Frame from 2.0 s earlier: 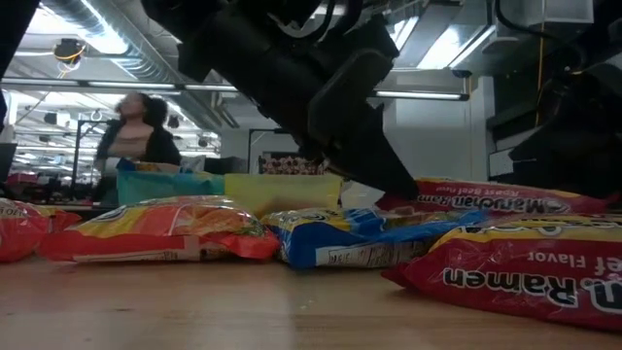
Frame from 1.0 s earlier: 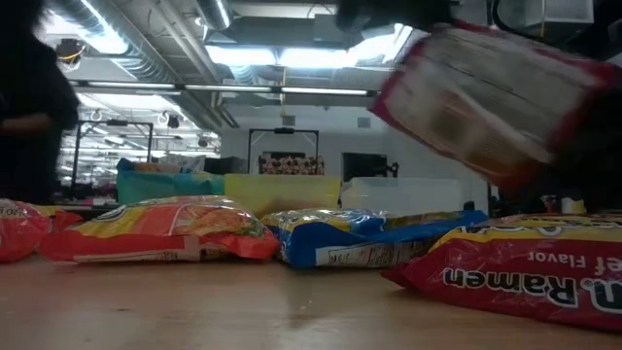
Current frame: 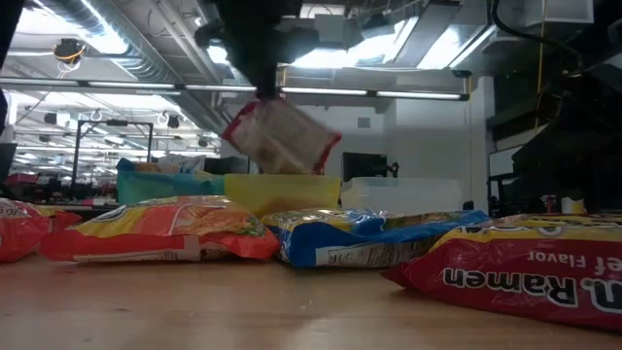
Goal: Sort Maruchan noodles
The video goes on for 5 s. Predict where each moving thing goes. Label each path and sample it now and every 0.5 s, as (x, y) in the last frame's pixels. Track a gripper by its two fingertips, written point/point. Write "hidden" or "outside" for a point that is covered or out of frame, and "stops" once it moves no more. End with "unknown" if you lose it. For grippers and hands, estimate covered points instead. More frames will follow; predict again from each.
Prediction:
dark red ramen packet: (282, 139) (266, 166) (256, 171) (249, 170) (249, 170) (252, 170) (264, 171) (302, 173) (302, 175) (302, 179) (301, 183)
yellow plastic bin: (283, 206) (283, 206) (283, 206) (283, 206) (283, 206) (283, 206) (287, 206) (303, 207) stops
robot's left gripper: (272, 98)/(272, 98) (283, 136)/(284, 136) (313, 134)/(325, 130) (209, 138)/(213, 139) (251, 159)/(252, 159) (212, 151)/(212, 151) (225, 176)/(225, 176) (272, 168)/(272, 168) (284, 152)/(284, 152) (290, 170)/(290, 170) (295, 123)/(295, 123)
robot's right gripper: (513, 157)/(508, 187) (514, 157)/(508, 187) (516, 157)/(509, 188) (518, 158)/(510, 188) (518, 158)/(510, 188) (517, 157)/(509, 188) (517, 157)/(509, 188) (526, 139)/(511, 178) (524, 144)/(510, 181) stops

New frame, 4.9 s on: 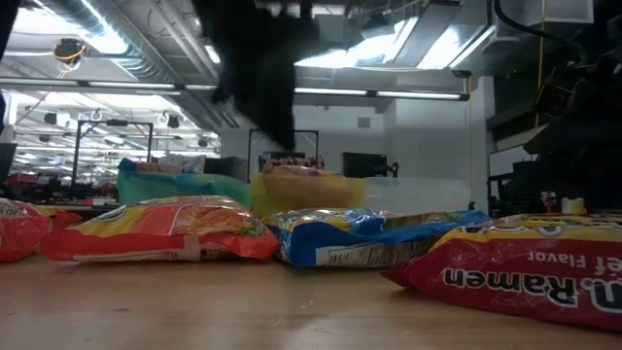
blue ramen packet: (371, 238) (371, 238) (367, 238) (359, 239) (388, 238) (397, 237) (394, 236) (384, 233) (378, 232) (357, 138) (341, 88)
orange ramen packet: (163, 230) (163, 230) (161, 230) (151, 230) (151, 230) (151, 230) (151, 230) (151, 230) (151, 230) (145, 230) (144, 230)
dark red ramen packet: (535, 270) (535, 270) (538, 271) (551, 272) (557, 273) stops
robot's left gripper: (292, 154)/(292, 154) (289, 30)/(290, 12) (307, 120)/(314, 105) (303, 214)/(309, 215) (305, 235)/(314, 237) (317, 252)/(329, 251) (325, 250)/(338, 248) (333, 171)/(347, 158) (269, 72)/(281, 55) (258, 36)/(276, 4) (264, 63)/(287, 4)
robot's right gripper: (524, 145)/(510, 182) (517, 137)/(493, 166) (459, 187)/(441, 205) (426, 203)/(427, 233) (386, 191)/(412, 230) (381, 191)/(409, 229) (367, 211)/(396, 248) (374, 221)/(384, 234) (370, 218)/(371, 219) (351, 124)/(352, 125) (357, 78)/(357, 78)

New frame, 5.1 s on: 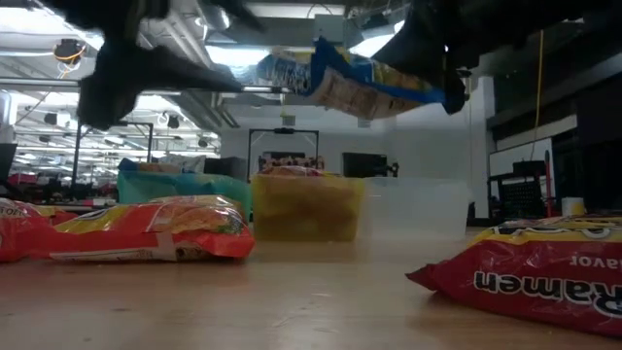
blue ramen packet: (338, 82) (343, 81) (347, 81) (350, 74) (347, 67) (344, 40) (339, 40) (305, 43) (263, 47) (189, 113) (191, 134)
robot's left gripper: (248, 79)/(269, 24) (297, 54)/(309, 2) (286, 79)/(302, 34) (285, 82)/(302, 38) (285, 77)/(301, 36) (289, 63)/(304, 21) (301, 49)/(313, 13) (297, 34)/(305, 10) (236, 34)/(243, 16) (173, 101)/(182, 90) (181, 121)/(190, 109)
robot's right gripper: (357, 70)/(357, 70) (357, 67)/(357, 67) (354, 59)/(354, 59) (348, 36)/(348, 36) (347, 24)/(347, 24) outside outside (349, 1)/(354, 23) outside/(377, 26) (372, 11)/(380, 37) (373, 16)/(381, 41)

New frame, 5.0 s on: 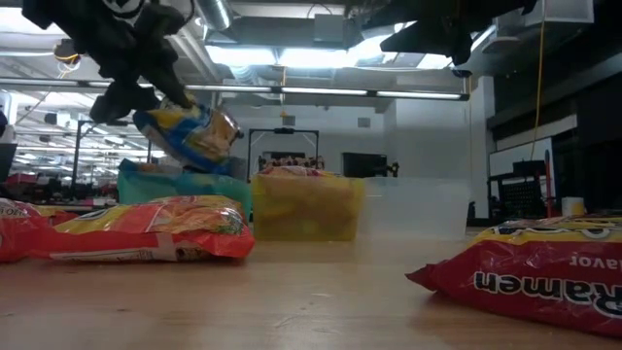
blue ramen packet: (191, 134) (191, 141) (191, 147) (191, 154) (192, 155) (194, 156) (196, 157) (198, 158) (195, 162) (192, 166) (191, 167)
robot's left gripper: (181, 121)/(190, 109) (183, 133)/(193, 119) (178, 152)/(192, 136) (179, 153)/(191, 138) (180, 154)/(190, 140) (184, 151)/(194, 136) (183, 151)/(195, 132) (181, 156)/(199, 129) (128, 175)/(156, 151) (41, 159)/(71, 125) outside
robot's right gripper: (373, 16)/(381, 41) (375, 22)/(383, 45) (376, 27)/(384, 49) (377, 29)/(385, 51) (378, 31)/(385, 52) (380, 39)/(388, 58) (381, 41)/(388, 60) (381, 41)/(388, 60) (381, 41)/(388, 60) (386, 51)/(392, 70) (386, 50)/(392, 69)

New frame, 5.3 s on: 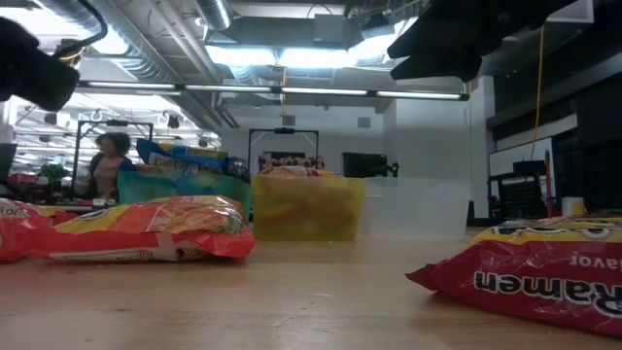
orange ramen packet: (144, 230) (177, 231) (211, 228) (220, 227) (218, 227) stops
orange ramen packet: (10, 229) (17, 232) (56, 236) (83, 236) (111, 213) (140, 189) (162, 180) (154, 230) (146, 279) stops
robot's left gripper: outside outside outside (16, 222)/(43, 195) (58, 183)/(63, 178) (158, 108)/(158, 108) (206, 63)/(206, 63) (235, 85)/(235, 85) (227, 56)/(228, 48) (214, 115)/(214, 115) (162, 146)/(162, 145)
robot's right gripper: (386, 48)/(392, 68) (387, 39)/(390, 64) (390, 32)/(390, 60) (390, 32)/(390, 60) (394, 29)/(391, 60) (417, 35)/(406, 69) (428, 55)/(419, 87) (403, 36)/(368, 71) (346, 42)/(331, 60) (331, 102)/(330, 115) (289, 161)/(298, 164)

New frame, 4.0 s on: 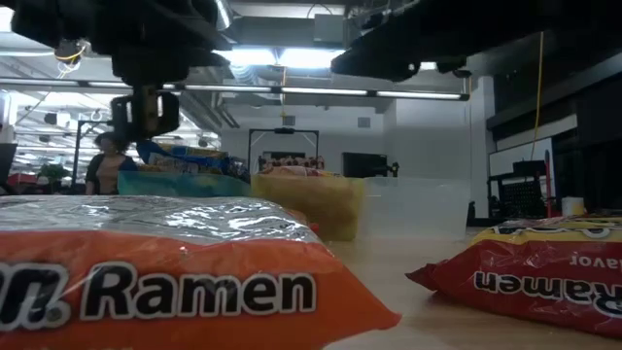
orange ramen packet: (214, 227) (214, 227) (214, 227) (214, 226) (217, 220) (219, 213) (240, 210) (259, 199) (277, 172) (328, 68) (408, 35)
robot's left gripper: (227, 56)/(228, 48) (214, 115)/(214, 115) (162, 146)/(162, 145) (156, 159)/(158, 156) (142, 196)/(157, 182) (161, 189)/(184, 163) (204, 215)/(228, 185) (223, 198)/(239, 175) (247, 159)/(255, 145) (293, 53)/(293, 49) (375, 22)/(375, 19)
robot's right gripper: (346, 42)/(331, 60) (331, 102)/(330, 115) (289, 161)/(298, 164) (277, 201)/(291, 198) (290, 241)/(303, 233) (291, 242)/(304, 234) (293, 244)/(305, 236) (296, 245)/(307, 236) (353, 164)/(353, 165) (450, 13)/(444, 35) outside

